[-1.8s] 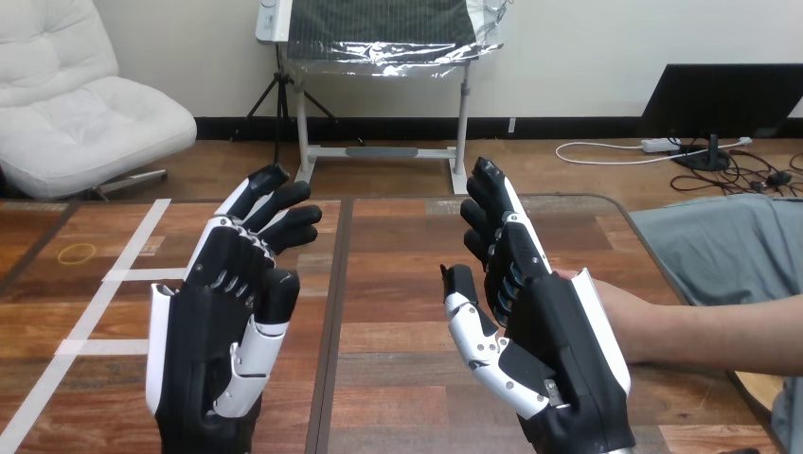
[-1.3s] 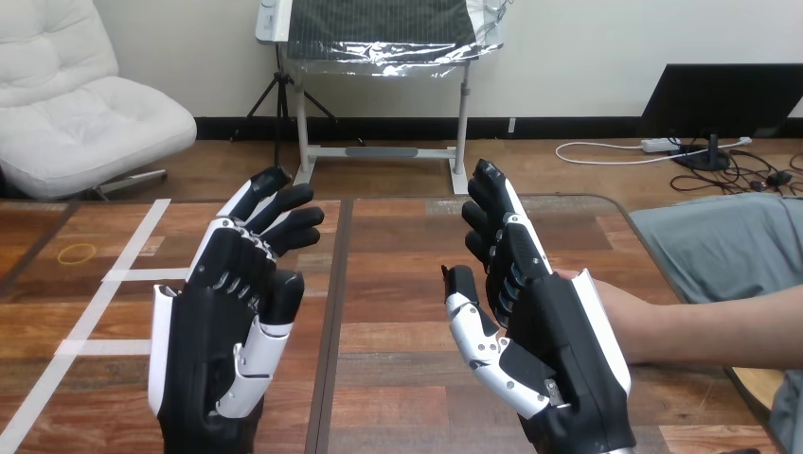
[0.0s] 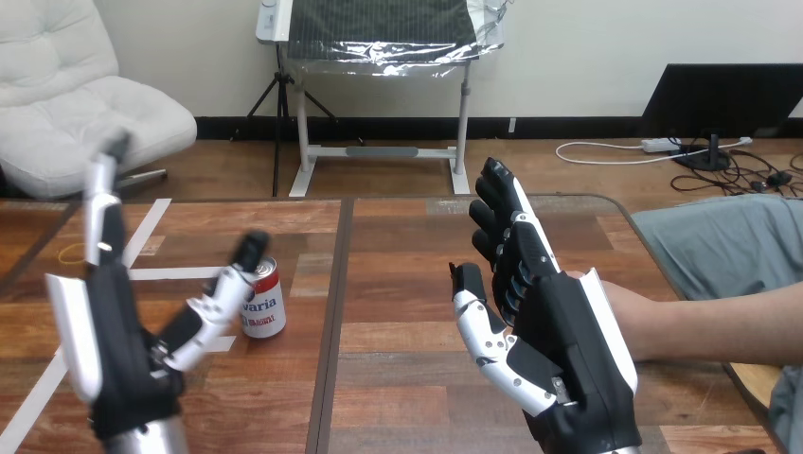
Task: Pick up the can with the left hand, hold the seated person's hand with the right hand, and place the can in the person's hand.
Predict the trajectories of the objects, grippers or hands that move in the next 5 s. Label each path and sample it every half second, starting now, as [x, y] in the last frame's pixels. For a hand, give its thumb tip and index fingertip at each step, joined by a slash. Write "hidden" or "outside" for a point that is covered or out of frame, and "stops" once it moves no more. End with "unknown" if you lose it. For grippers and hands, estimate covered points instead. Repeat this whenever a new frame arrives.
left robot hand: [260, 235]/[124, 133] [240, 217]/[82, 107] [256, 219]/[109, 112] [307, 253]/[211, 171] [320, 246]/[228, 163] [332, 239]/[246, 155] [324, 245]/[236, 164] [318, 253]/[234, 177] [317, 259]/[241, 191] [317, 265]/[249, 205] [322, 275]/[261, 218]
right robot hand: [464, 265]/[488, 159] [464, 265]/[488, 159] [464, 263]/[488, 159] [464, 262]/[488, 157] [462, 263]/[485, 157] [461, 263]/[482, 158] [459, 259]/[478, 153] stops

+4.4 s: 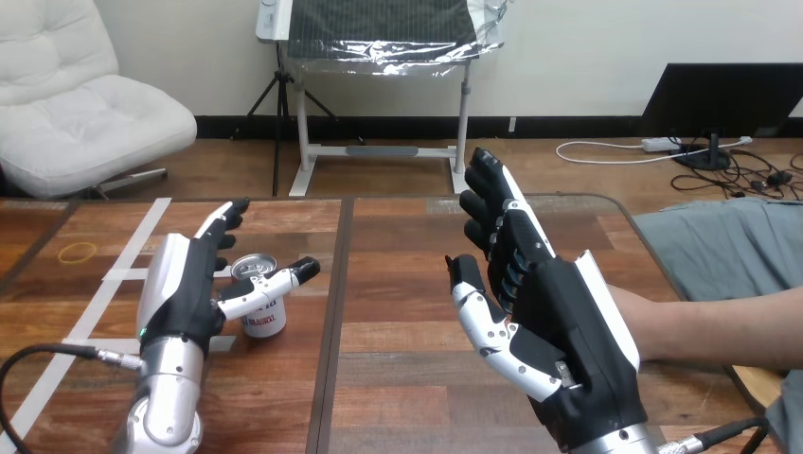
red and white drink can: [258, 297] [258, 297] [258, 297] [257, 297] [256, 297] [258, 300] [261, 310] [263, 318] stops
left robot hand: [316, 263]/[247, 202] [321, 273]/[259, 216] [325, 276]/[264, 224] [325, 278]/[266, 229] [323, 279]/[268, 232] [317, 285]/[271, 238] [311, 294]/[276, 253] [307, 299]/[279, 262] stops
right robot hand: [460, 256]/[478, 149] [458, 259]/[474, 152] [457, 261]/[471, 154] [455, 263]/[468, 157] [453, 265]/[466, 159] [452, 266]/[463, 161] stops

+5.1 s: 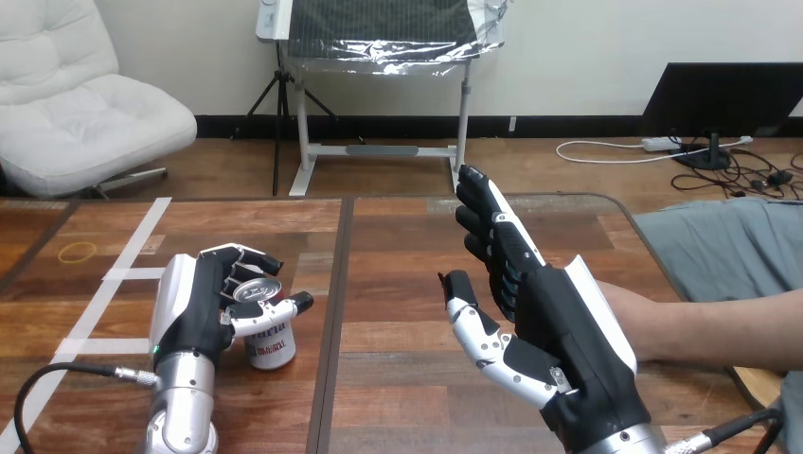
red and white drink can: [265, 324] [255, 352] [246, 380] [240, 401] [235, 418] [230, 426] [231, 431] [230, 432] [230, 430] [232, 426] [234, 421]
left robot hand: [311, 299]/[281, 267] [320, 282]/[291, 248] [329, 265]/[301, 230] [341, 245]/[314, 207] [350, 240]/[324, 201] [361, 296]/[353, 248] [333, 302]/[332, 237] [322, 286]/[318, 220] [331, 303]/[328, 235] [299, 364]/[314, 277] [267, 426]/[300, 318]
right robot hand: [453, 272]/[462, 167] [458, 268]/[468, 163] [463, 265]/[474, 159] [465, 258]/[478, 153] [469, 257]/[481, 152] [469, 258]/[481, 153] [480, 257]/[490, 151] [481, 258]/[491, 152] [484, 257]/[492, 152] [485, 259]/[485, 159] [486, 261]/[478, 166]
seated person's hand: [557, 273]/[517, 309] [560, 274]/[522, 309] [563, 275]/[527, 310] [566, 276]/[531, 310] [567, 276]/[532, 310] [567, 276]/[532, 310] [572, 277]/[540, 311] stops

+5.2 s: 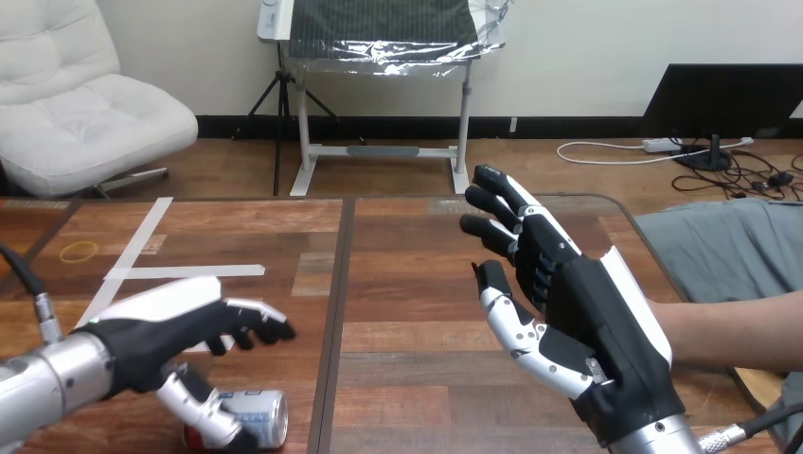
red and white drink can: [235, 419] [237, 412] [239, 404] [242, 394] [246, 384] [250, 382] [253, 380] [254, 379] [248, 369] [245, 356] [245, 350]
left robot hand: [255, 450]/[295, 335] [233, 452]/[290, 332] [218, 442]/[274, 302] [211, 423]/[258, 293] [223, 416]/[256, 314] [245, 420]/[274, 325] [266, 424]/[291, 337] [284, 415]/[305, 336] [292, 404]/[310, 320] [293, 396]/[316, 317] [293, 387]/[310, 324]
right robot hand: [487, 262]/[476, 169] [486, 267]/[470, 180] [490, 268]/[467, 185] [496, 267]/[467, 189] [497, 267]/[464, 192] [497, 268]/[462, 196] [498, 268]/[460, 199] [502, 269]/[465, 202] [509, 266]/[474, 203] [509, 269]/[473, 208] [508, 272]/[472, 212]
seated person's hand: [576, 278]/[543, 311] [576, 278]/[543, 311] [577, 278]/[545, 311] [579, 278]/[547, 311] [580, 278]/[548, 311] [581, 278]/[550, 311] [582, 278]/[552, 311] [585, 278]/[555, 311] [591, 278]/[561, 311] stops

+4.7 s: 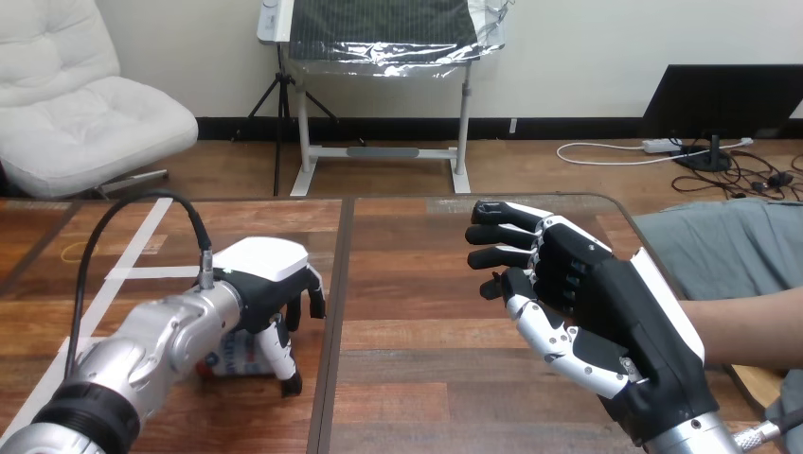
red and white drink can: [243, 351] [246, 349] [243, 347] [237, 345] [223, 350] [221, 351] [217, 352] [212, 354] stops
left robot hand: [294, 393]/[319, 316] [292, 382]/[305, 329] [290, 376]/[301, 326] [287, 369]/[294, 329] [279, 365]/[282, 337] [276, 364]/[280, 341] [275, 364]/[281, 340] [271, 370]/[284, 330] [271, 384]/[290, 309] [270, 397]/[294, 293] [262, 398]/[287, 294]

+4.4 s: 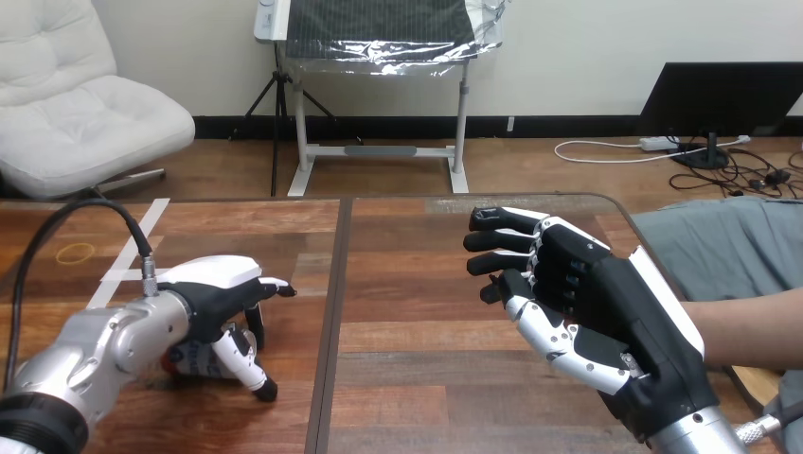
left robot hand: [272, 396]/[295, 292] [263, 398]/[288, 294] [254, 399]/[281, 296] [245, 400]/[274, 297] [232, 399]/[258, 296] [222, 397]/[245, 296] [220, 397]/[241, 302] [218, 396]/[236, 307] [216, 395]/[229, 320] [214, 392]/[218, 327] [212, 388]/[212, 326]
right robot hand: [507, 273]/[470, 216] [506, 274]/[470, 216] [504, 275]/[470, 217] [503, 276]/[469, 217] [502, 277]/[469, 218] [502, 279]/[468, 219] [501, 281]/[467, 223] [501, 283]/[466, 228] [501, 285]/[465, 231] [500, 287]/[465, 235] [499, 288]/[463, 240]

